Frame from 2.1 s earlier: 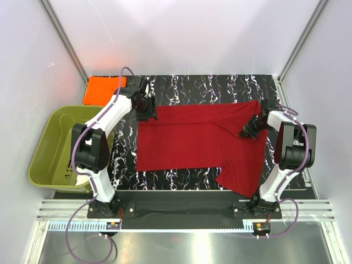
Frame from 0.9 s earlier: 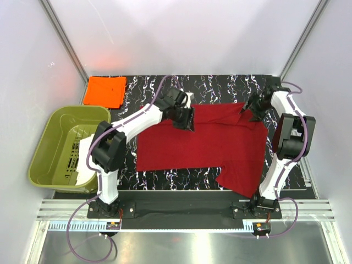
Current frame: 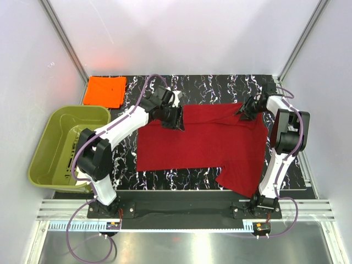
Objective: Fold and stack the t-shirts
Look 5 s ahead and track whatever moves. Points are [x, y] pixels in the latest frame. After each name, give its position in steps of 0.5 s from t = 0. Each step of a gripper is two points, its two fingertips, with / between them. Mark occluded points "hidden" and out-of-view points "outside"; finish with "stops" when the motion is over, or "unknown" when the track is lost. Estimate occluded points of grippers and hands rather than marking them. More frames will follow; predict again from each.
left gripper: [174, 129]/[184, 131] [173, 129]/[183, 131] [173, 129]/[184, 130] [188, 116]/[199, 116] [215, 119]/[223, 121] [211, 115]/[220, 116] [192, 103]/[200, 100] [183, 105]/[191, 102] [181, 106]/[190, 103] [182, 108]/[191, 106] [183, 110]/[193, 109]
right gripper: [234, 114]/[240, 119] [229, 109]/[232, 111] [224, 106]/[227, 108] [235, 102]/[242, 110] [248, 103]/[253, 112] [235, 105]/[240, 113] [228, 109]/[234, 115] [226, 112]/[230, 116] [218, 109]/[222, 112] [214, 107]/[221, 112] [218, 109]/[224, 114]

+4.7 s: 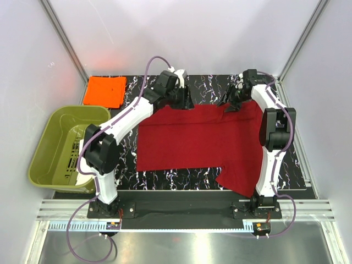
left gripper: [184, 109]/[194, 108] [183, 111]/[193, 110] [178, 110]/[188, 109] [175, 109]/[185, 109] [174, 108]/[184, 108] [166, 107]/[176, 106] [151, 113]/[158, 111] [148, 116]/[155, 113] [147, 117]/[153, 113] [146, 118]/[152, 114] [155, 117]/[162, 114]
right gripper: [218, 106]/[225, 112] [217, 112]/[223, 117] [218, 118]/[222, 120] [213, 119]/[216, 120] [214, 115]/[221, 119] [234, 111]/[243, 120] [246, 112]/[252, 120] [249, 113]/[253, 119] [252, 115]/[255, 118] [252, 115]/[258, 122] [249, 111]/[254, 117]

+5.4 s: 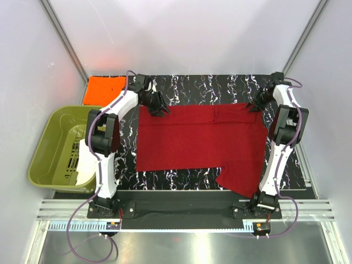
left gripper: [163, 116]/[171, 113] [163, 116]/[171, 114] [163, 116]/[171, 114] [164, 116]/[171, 114] [164, 117]/[171, 114] [163, 118]/[170, 116] [163, 119]/[171, 116] [163, 119]/[171, 116] [163, 119]/[170, 116] [163, 120]/[170, 117] [156, 121]/[164, 119]
right gripper: [245, 107]/[249, 112] [246, 109]/[249, 112] [246, 110]/[249, 112] [246, 108]/[249, 110] [247, 106]/[249, 108] [247, 104]/[250, 106] [245, 106]/[249, 109] [247, 104]/[250, 106] [247, 101]/[250, 103] [241, 100]/[246, 102] [221, 108]/[226, 110]

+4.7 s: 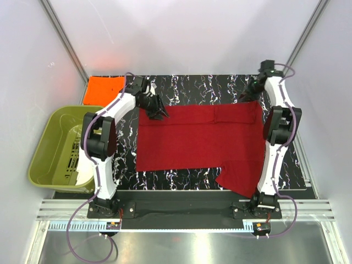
red t-shirt: [206, 141] [206, 141] [206, 141] [204, 139] [205, 130] stops
left gripper: [162, 120]/[169, 117] [153, 122]/[161, 119] [145, 121]/[154, 118] [143, 117]/[151, 112] [143, 112]/[152, 107] [138, 116]/[148, 112] [132, 150]/[141, 145] [134, 156]/[142, 151] [135, 157]/[141, 153] [138, 157]/[141, 150] [139, 155]/[141, 148]
right gripper: [238, 100]/[244, 102] [212, 112]/[217, 114] [237, 107]/[248, 115] [239, 108]/[251, 117] [240, 95]/[252, 105] [249, 102]/[265, 115] [239, 135]/[253, 148] [245, 141]/[258, 157] [249, 145]/[259, 162] [250, 151]/[261, 164] [252, 158]/[260, 167]

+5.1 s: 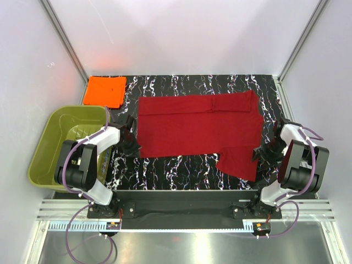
red t-shirt: [205, 129] [205, 129] [205, 129] [205, 130] [204, 124] [203, 118] [202, 116] stops
left gripper: [139, 155]/[141, 148] [139, 152]/[141, 147] [139, 151]/[141, 146] [138, 150]/[140, 146] [138, 140]/[140, 136] [138, 125]/[141, 120] [138, 118]/[141, 114] [138, 116]/[141, 111] [139, 113]/[141, 109] stops
right gripper: [252, 160]/[260, 167] [254, 160]/[258, 164] [256, 157]/[258, 161] [258, 153]/[260, 156] [263, 136]/[265, 138] [261, 119]/[264, 122] [259, 111]/[261, 113] [256, 107]/[259, 109] [253, 104]/[256, 106] stops

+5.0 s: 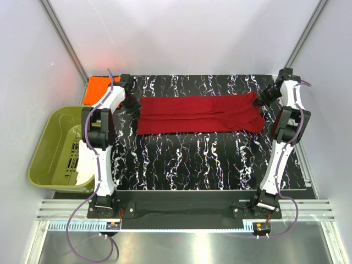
left gripper: [139, 111]/[141, 107] [134, 113]/[144, 108] [140, 125]/[149, 123] [142, 130]/[151, 128] [143, 131]/[152, 128] stops
right gripper: [252, 104]/[255, 106] [257, 99]/[265, 111] [256, 118]/[263, 126] [255, 118]/[262, 126] [251, 112]/[257, 121] [251, 110]/[255, 116] [254, 104]/[256, 106] [249, 97]/[252, 99] [239, 89]/[241, 91] [234, 82]/[236, 84] [232, 86]/[234, 89]

